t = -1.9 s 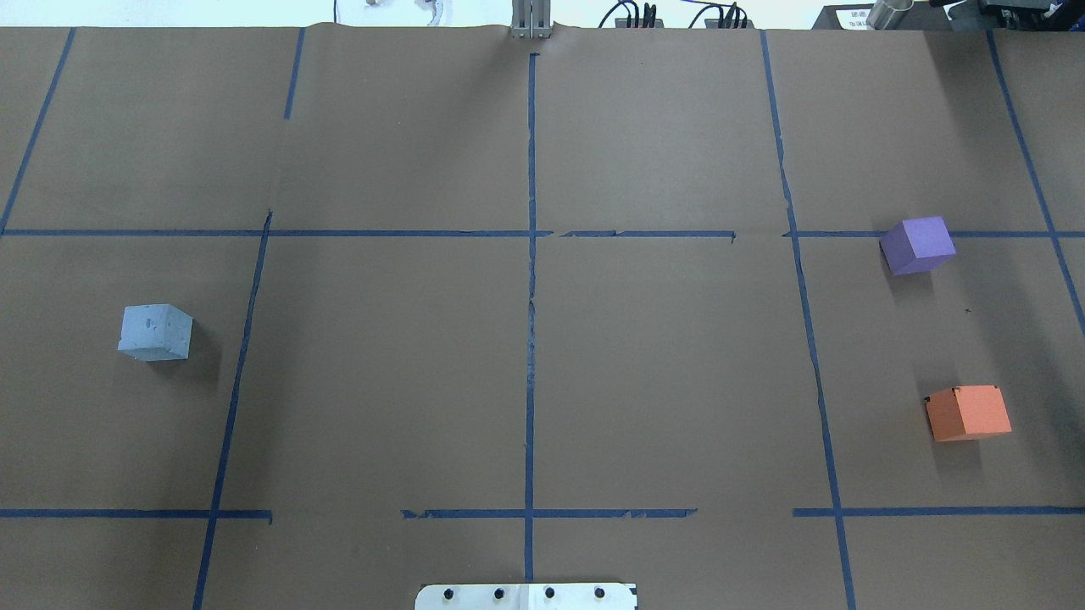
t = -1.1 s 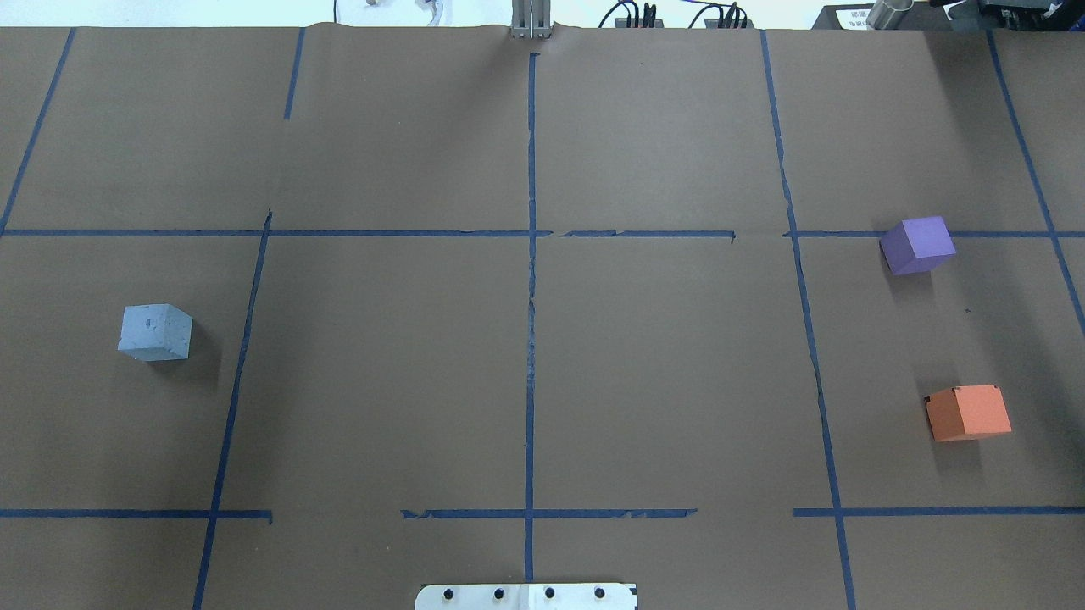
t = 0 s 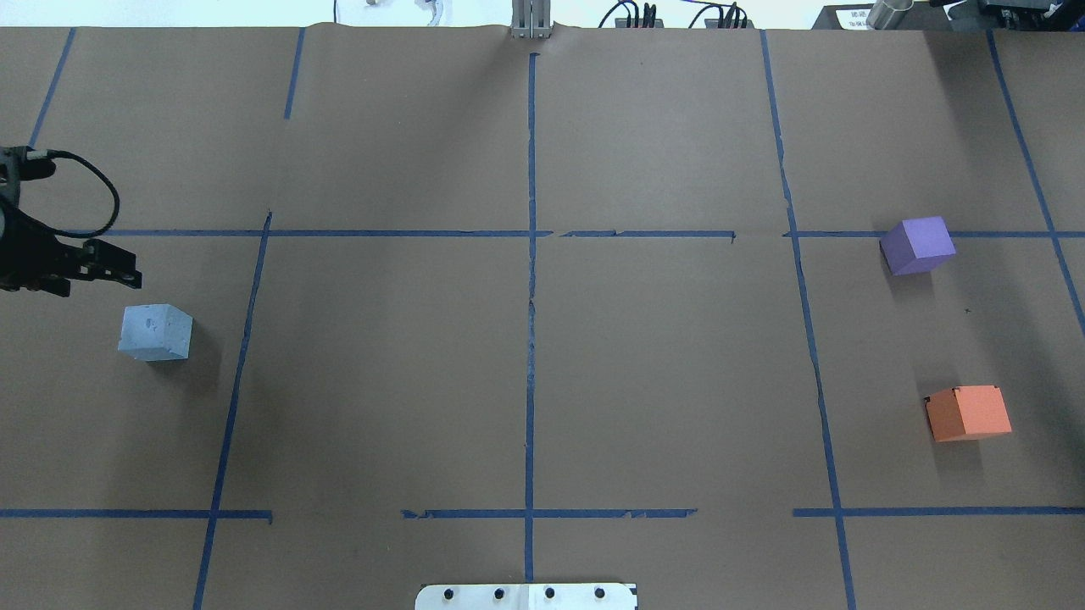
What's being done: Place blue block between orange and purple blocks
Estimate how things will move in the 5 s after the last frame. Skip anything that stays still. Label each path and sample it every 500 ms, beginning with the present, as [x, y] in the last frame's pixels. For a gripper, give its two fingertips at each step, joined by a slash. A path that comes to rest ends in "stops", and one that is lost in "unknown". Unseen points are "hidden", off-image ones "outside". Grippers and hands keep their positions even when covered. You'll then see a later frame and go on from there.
light blue block: [156, 332] [156, 332] [164, 331] [269, 315] [373, 298] [473, 284] [499, 304] [525, 324] stops
robot's left gripper: [75, 291]/[141, 283] [111, 323]/[175, 316] [131, 339]/[192, 335] [165, 332]/[201, 330] [296, 268]/[331, 266] [466, 287]/[500, 284] [508, 329]/[552, 326] [469, 289]/[534, 284] [271, 206]/[343, 215] [23, 172]/[97, 190] outside
robot's right gripper: outside outside outside outside outside outside outside outside outside [941, 184]/[1003, 176] [698, 239]/[767, 233]

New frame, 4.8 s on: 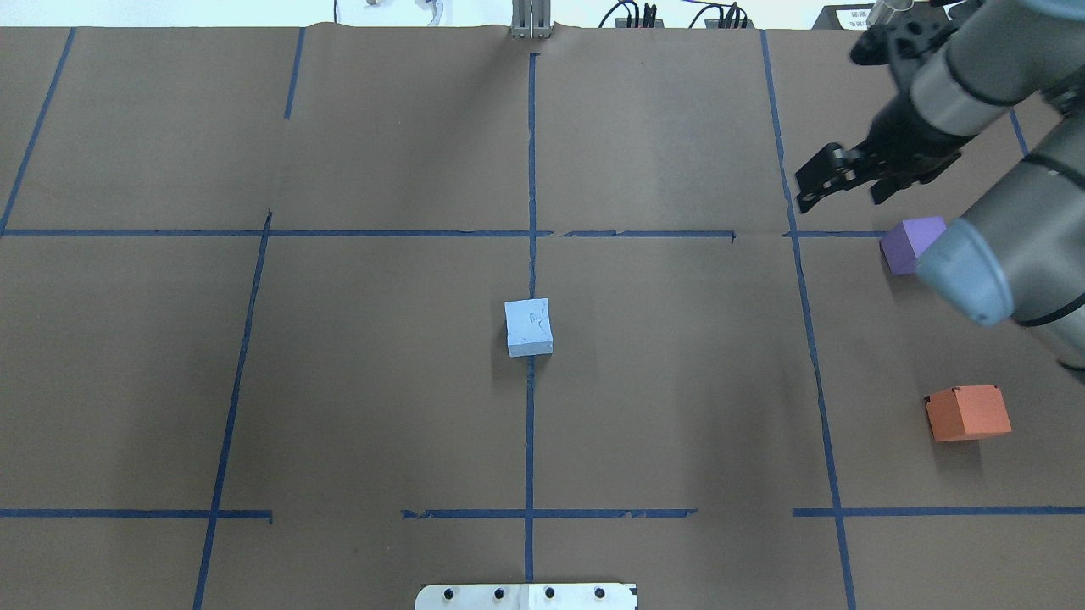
light blue block: [529, 327] [529, 327] [529, 327] [529, 327] [529, 327] [611, 311] [747, 284] [878, 267] [969, 310] [956, 315] [943, 320]
robot's right gripper: [794, 210]/[861, 203] [572, 270]/[642, 268] [504, 304]/[570, 301] [494, 321]/[558, 317] [500, 331]/[559, 326] [534, 300]/[571, 298] [684, 259]/[721, 256] [857, 267]/[894, 262] [940, 311]/[977, 308] [929, 320]/[961, 319] [906, 322]/[953, 318]

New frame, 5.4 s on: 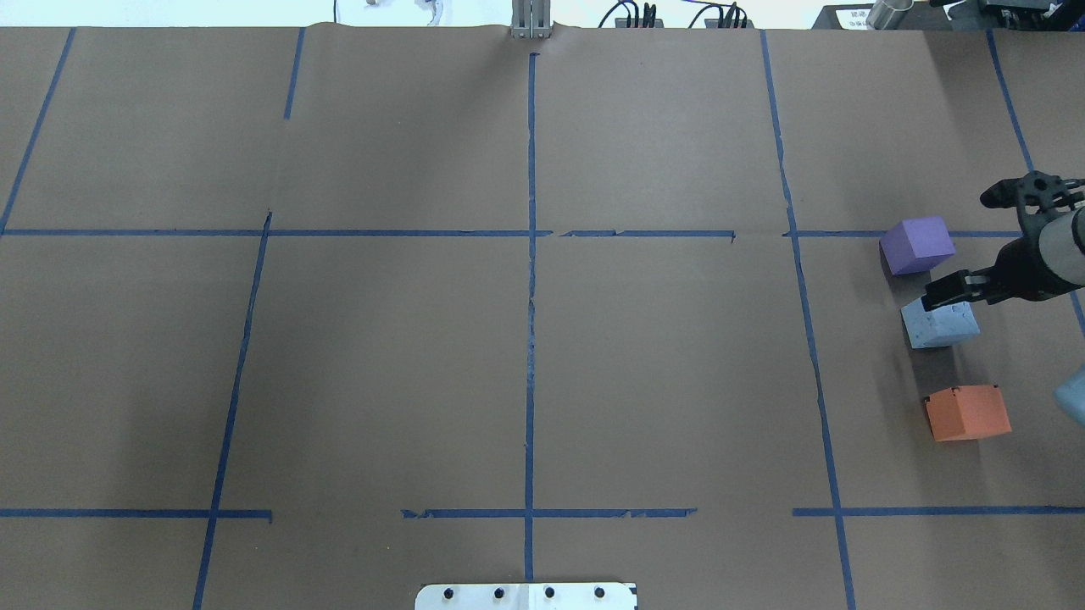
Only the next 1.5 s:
robot's right gripper: [923, 307]/[981, 300] outside outside outside

